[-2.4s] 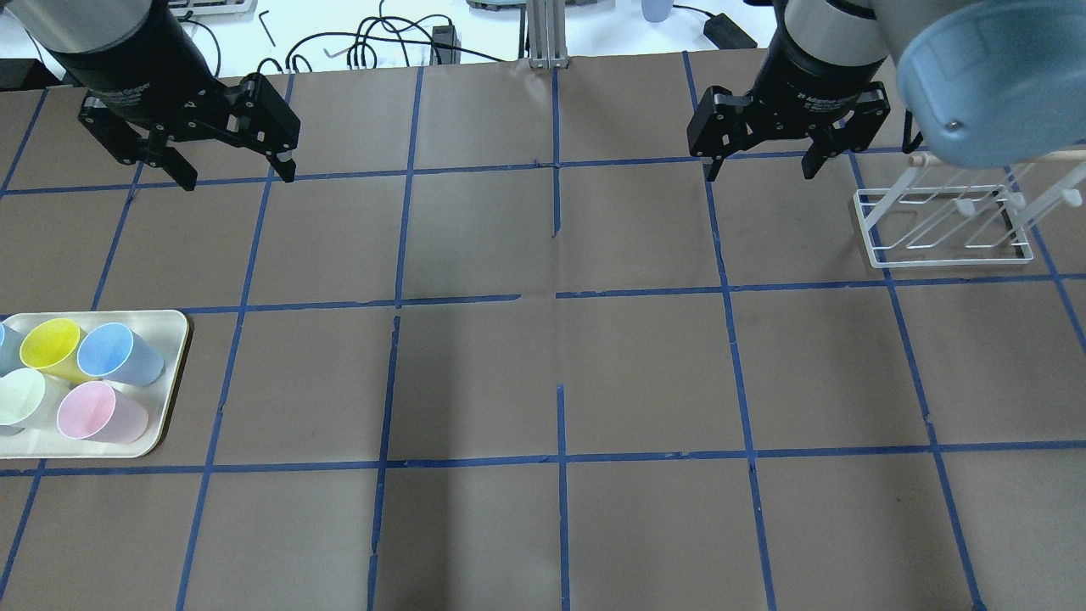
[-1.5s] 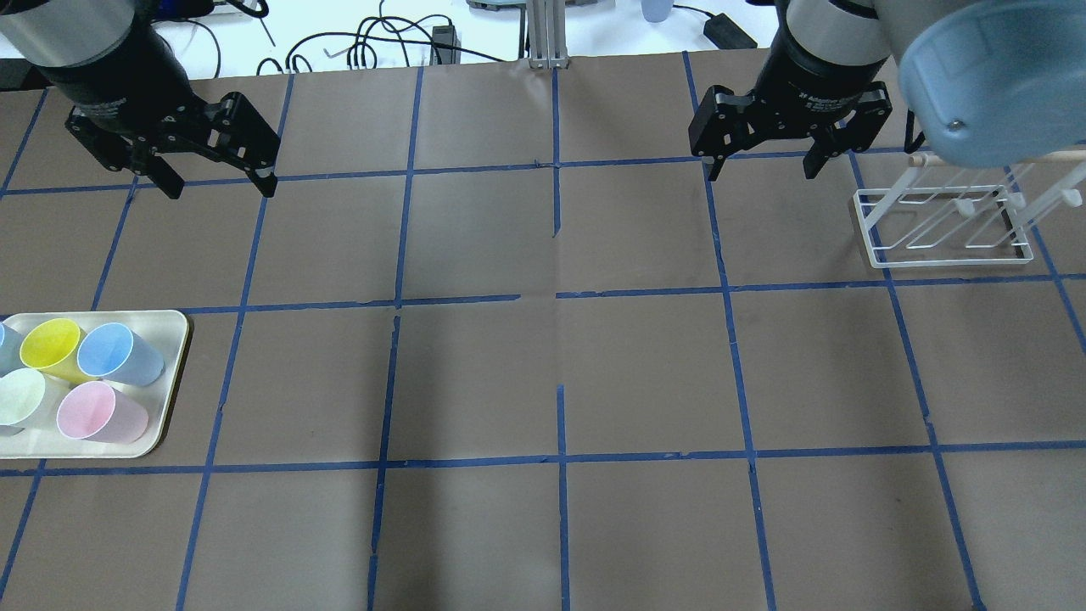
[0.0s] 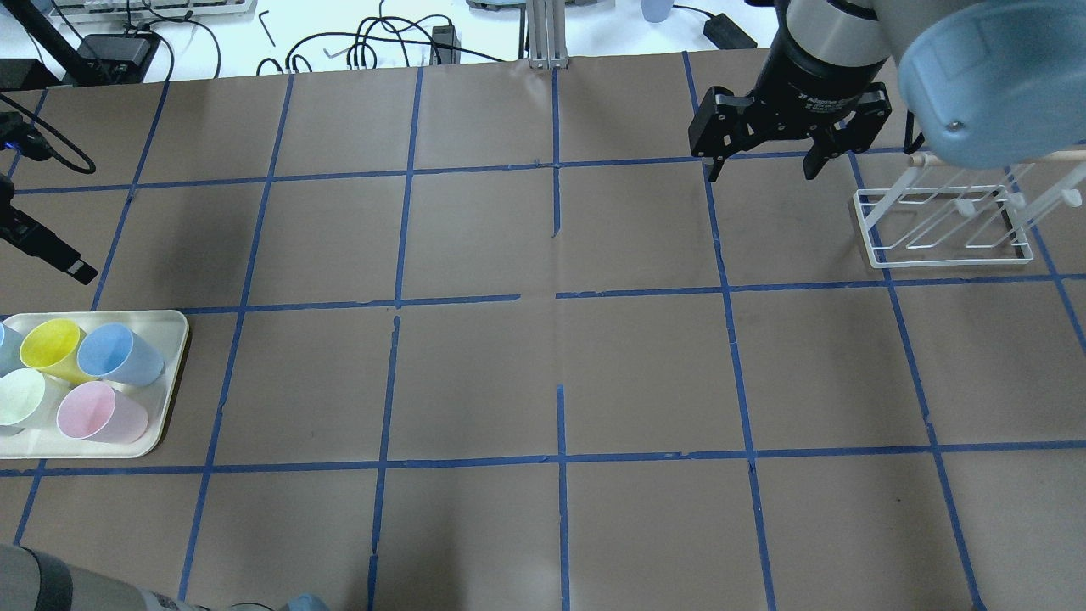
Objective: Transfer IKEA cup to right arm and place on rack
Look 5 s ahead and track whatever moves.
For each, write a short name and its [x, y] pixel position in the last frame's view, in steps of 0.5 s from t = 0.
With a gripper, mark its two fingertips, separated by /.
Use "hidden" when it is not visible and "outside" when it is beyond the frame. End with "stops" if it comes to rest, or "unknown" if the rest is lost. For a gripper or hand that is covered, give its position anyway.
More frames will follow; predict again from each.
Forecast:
light blue cup: [119, 353] [119, 353] [119, 353] [119, 353] [119, 353] [119, 353] [120, 350] [123, 324] [198, 252] [313, 189] [419, 149]
robot's left gripper: [55, 257]/[92, 282] [80, 280]/[111, 313] [84, 289]/[108, 327] [86, 300]/[107, 339] [86, 316]/[104, 356] [95, 321]/[111, 357] [109, 334]/[110, 337] [110, 309]/[111, 310] [170, 247]/[170, 248] [302, 182]/[303, 182] [404, 158]/[404, 157]
robot's right gripper: [712, 173]/[803, 173] [712, 174]/[803, 173] [712, 174]/[803, 173] [711, 172]/[801, 171] [710, 171]/[801, 171] [710, 171]/[800, 171] [711, 172]/[801, 171] [712, 171]/[802, 171] [730, 157]/[821, 161] [817, 142]/[908, 169] [851, 155]/[928, 215]

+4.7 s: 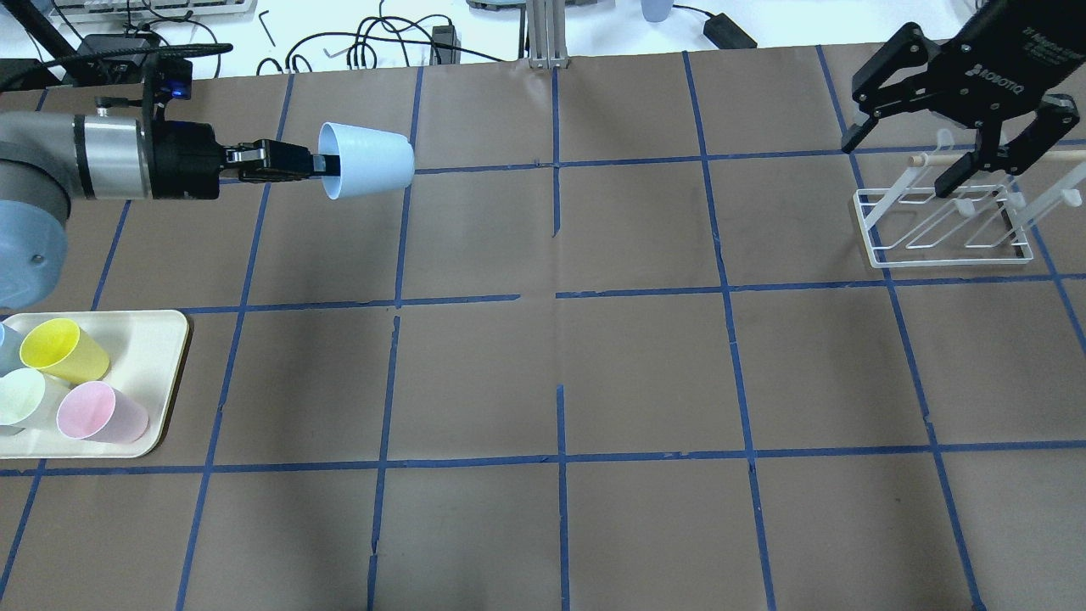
light blue cup: [365, 161] [461, 143] [548, 144] [615, 151] [633, 149] [635, 144] [635, 143] [635, 143] [631, 138] stops
robot's left gripper: [350, 165]/[350, 164] [448, 158]/[448, 157] [554, 169]/[553, 168] [609, 183]/[608, 181] [628, 179]/[627, 177] [629, 176]/[628, 175] [629, 175]/[628, 173] [629, 175]/[629, 173] [629, 175]/[628, 173] [631, 179]/[626, 168] [629, 196]/[611, 149]
robot's right gripper: [847, 148]/[933, 189] [826, 143]/[892, 219] [766, 97]/[816, 195] [719, 42]/[753, 152] [715, 55]/[753, 168] [690, 82]/[735, 195] [660, 64]/[703, 182] [639, 62]/[682, 182] [634, 79]/[667, 169] [639, 77]/[668, 162] [645, 65]/[674, 150]

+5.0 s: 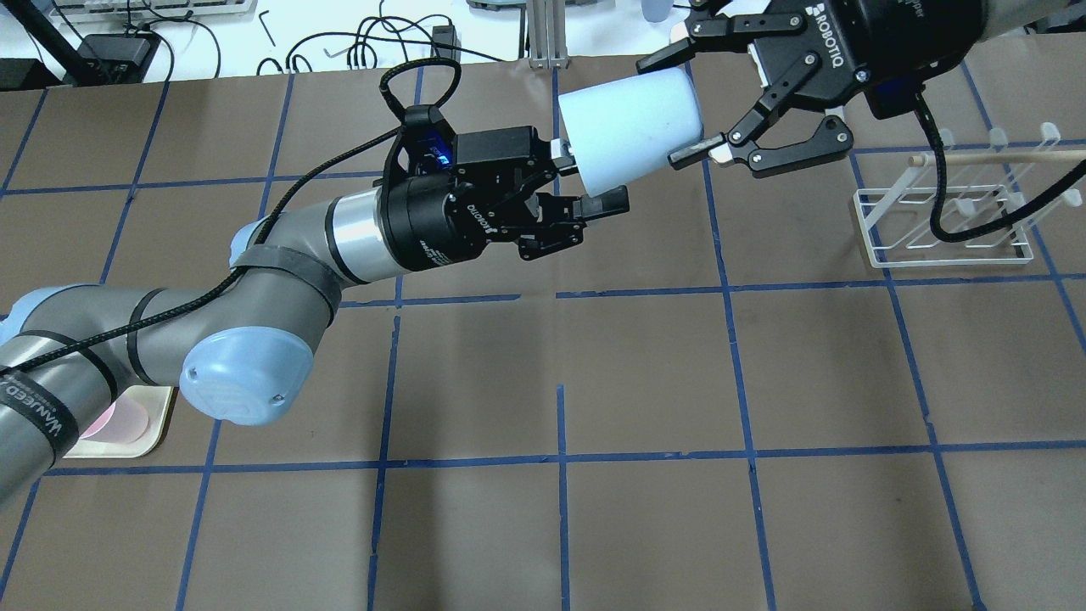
light blue cup: [630, 131] [699, 91] [768, 109] [852, 157] [917, 171] [959, 170] [965, 176] [971, 182] [964, 190] [954, 196] [949, 208]
robot's left gripper: [629, 196]/[611, 149] [610, 187]/[587, 132] [582, 202]/[570, 148] [512, 255]/[536, 218] [363, 257]/[422, 243] [272, 215]/[350, 221] [239, 196]/[324, 204] [211, 189]/[296, 186] stops
robot's right gripper: [645, 65]/[674, 150] [701, 32]/[731, 115] [760, 57]/[799, 122] [828, 126]/[885, 158] [900, 155]/[963, 163] [956, 163]/[1016, 158] [970, 168]/[1027, 161] [955, 172]/[1009, 166] [945, 181]/[997, 176] [932, 188]/[983, 184] [930, 186]/[985, 181]

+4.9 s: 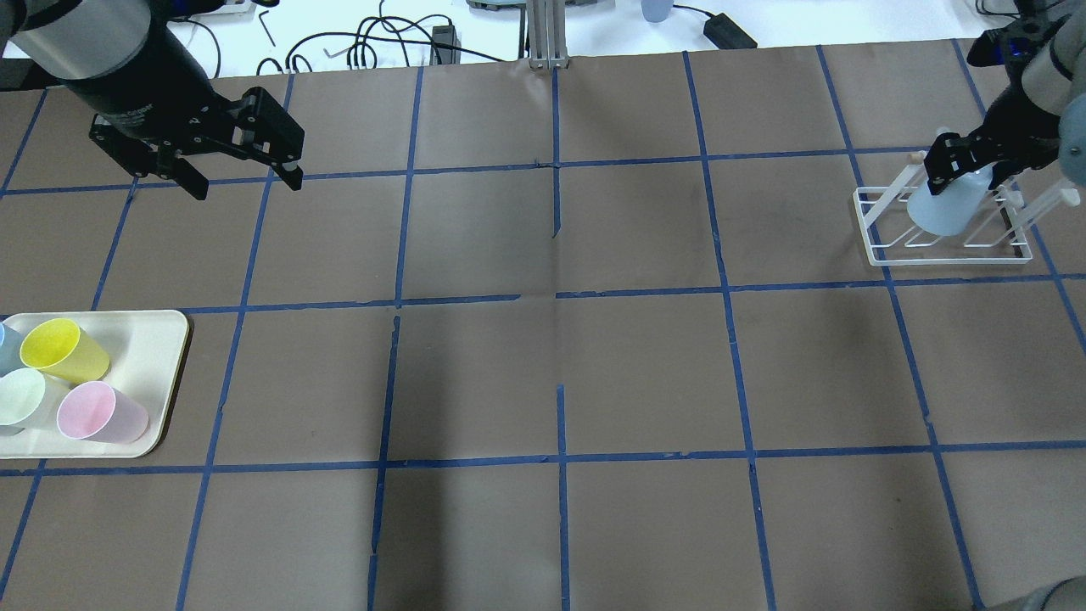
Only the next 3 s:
light blue cup: [949, 199] [948, 228] stops
robot's right gripper: [931, 188]/[983, 183] [928, 176]/[1002, 169] [951, 154]/[1031, 146] [998, 148]/outside [990, 160]/outside [854, 140]/[952, 135] [726, 140]/[821, 137]

